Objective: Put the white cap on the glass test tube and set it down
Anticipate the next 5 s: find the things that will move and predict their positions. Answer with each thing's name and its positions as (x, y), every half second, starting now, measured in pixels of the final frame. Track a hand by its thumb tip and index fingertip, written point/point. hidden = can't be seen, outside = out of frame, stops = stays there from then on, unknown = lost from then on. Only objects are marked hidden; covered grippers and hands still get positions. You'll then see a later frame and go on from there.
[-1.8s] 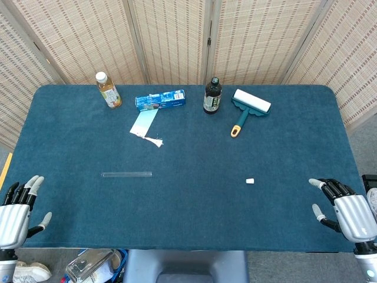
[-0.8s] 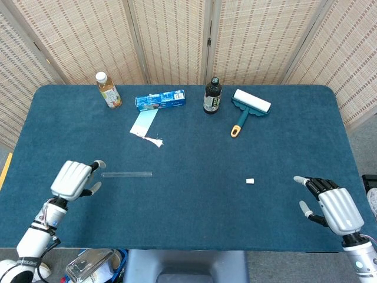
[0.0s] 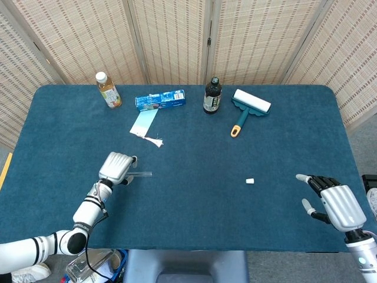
glass test tube: (127, 175) (127, 175) (127, 175) (126, 175) (125, 174) (121, 172) (113, 173) (109, 176) (109, 179) (110, 180) (110, 182)
left robot hand: (132, 177)/(135, 166) (134, 179)/(135, 170) (135, 179)/(136, 172) (134, 178)/(135, 172) (133, 177)/(134, 171) (129, 176)/(129, 169) (120, 177)/(121, 169) (116, 181)/(117, 173) (116, 183)/(117, 175) stops
right robot hand: (303, 200)/(296, 176) (306, 200)/(298, 176) (307, 200)/(300, 176) (308, 199)/(301, 175) (308, 198)/(302, 174) (309, 194)/(301, 173) (304, 187)/(292, 174) (288, 182)/(276, 178) (271, 181)/(262, 180) (261, 182)/(254, 184) (256, 182)/(248, 183)

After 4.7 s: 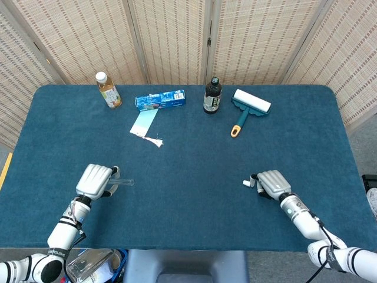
left robot hand: (116, 185)/(117, 177) (117, 186)/(118, 179) (118, 187)/(120, 180) (119, 188)/(120, 181) (119, 189)/(120, 182) stops
right robot hand: (258, 182)/(252, 186) (254, 182)/(245, 180) (262, 176)/(253, 172) (258, 183)/(251, 170) (254, 185)/(250, 171) (250, 185)/(248, 176) (247, 186)/(244, 178) (245, 185)/(242, 176) (244, 184)/(240, 175) stops

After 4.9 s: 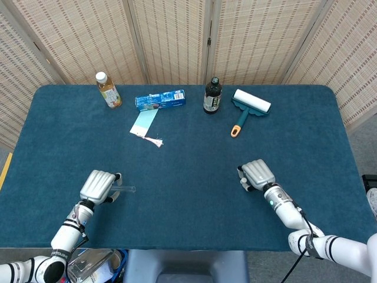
glass test tube: (111, 187) (112, 183) (127, 177) (141, 173) (148, 174) (151, 175) (153, 175) (154, 176) (154, 176) (153, 175) (148, 174)
small white cap: (243, 180) (241, 177) (219, 170) (199, 165) (186, 169) (180, 170) (177, 170) (176, 170) (177, 171) (178, 172) (173, 174)
left robot hand: (118, 192)/(120, 185) (120, 187)/(121, 180) (135, 180)/(136, 172) (149, 174)/(149, 166) (156, 176)/(157, 168) (159, 177)/(160, 169) (160, 177)/(161, 169) (163, 178)/(163, 170) (161, 178)/(162, 170) (161, 179)/(161, 170) (154, 178)/(155, 170)
right robot hand: (243, 183)/(242, 177) (241, 180)/(240, 174) (220, 174)/(218, 166) (200, 169)/(198, 161) (187, 173)/(185, 166) (181, 175)/(178, 167) (179, 175)/(176, 167) (177, 174)/(175, 166) (176, 175)/(175, 167) (176, 175)/(178, 171) (185, 173)/(185, 162)

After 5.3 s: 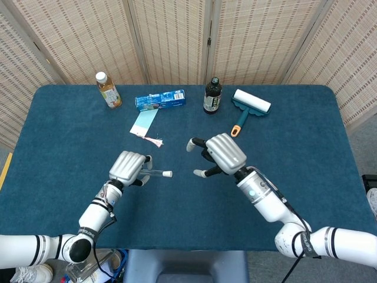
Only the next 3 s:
glass test tube: (143, 172) (148, 173) (155, 175) (160, 174) (163, 171) stops
small white cap: (167, 174) (174, 177) (180, 179) (184, 180) stops
left robot hand: (148, 176)/(150, 169) (156, 178)/(156, 171) (163, 179)/(164, 173) (163, 180)/(166, 171) (138, 174)/(141, 161) (86, 175)/(86, 158) (57, 185)/(55, 167)
right robot hand: (194, 172)/(188, 150) (216, 166)/(212, 143) (224, 164)/(221, 142) (231, 162)/(229, 140) (255, 163)/(253, 145) (292, 176)/(289, 159) (309, 189)/(307, 165)

